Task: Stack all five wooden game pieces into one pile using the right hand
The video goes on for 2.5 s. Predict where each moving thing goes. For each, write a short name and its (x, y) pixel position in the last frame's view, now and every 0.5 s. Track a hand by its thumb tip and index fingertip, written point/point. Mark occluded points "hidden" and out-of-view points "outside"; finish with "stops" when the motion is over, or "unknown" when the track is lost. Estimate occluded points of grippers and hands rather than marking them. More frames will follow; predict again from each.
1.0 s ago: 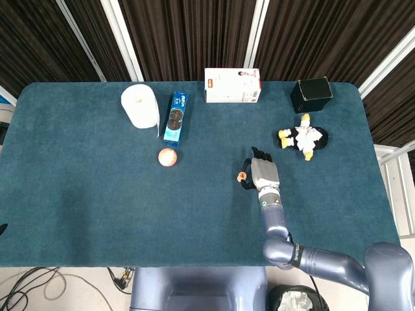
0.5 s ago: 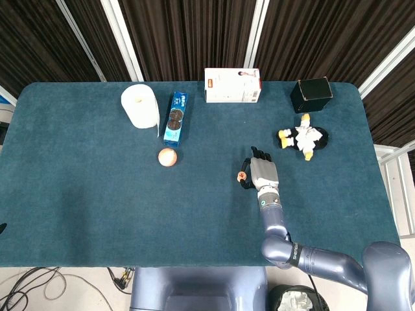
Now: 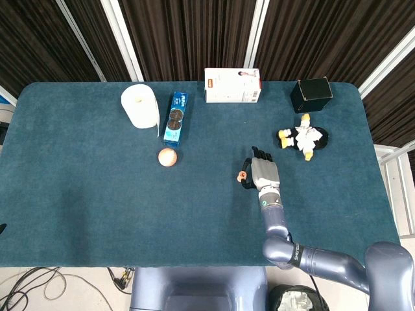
right hand: (243, 179)/(244, 170) (244, 179)/(244, 170) (243, 175)/(243, 155) (274, 201)/(272, 169) (311, 229)/(310, 195) (322, 235)/(322, 201)
left hand: (6, 224)/(0, 198) (5, 224)/(0, 198) (6, 224)/(0, 198) (12, 226)/(0, 197) (17, 227)/(0, 197) (19, 228)/(0, 197)

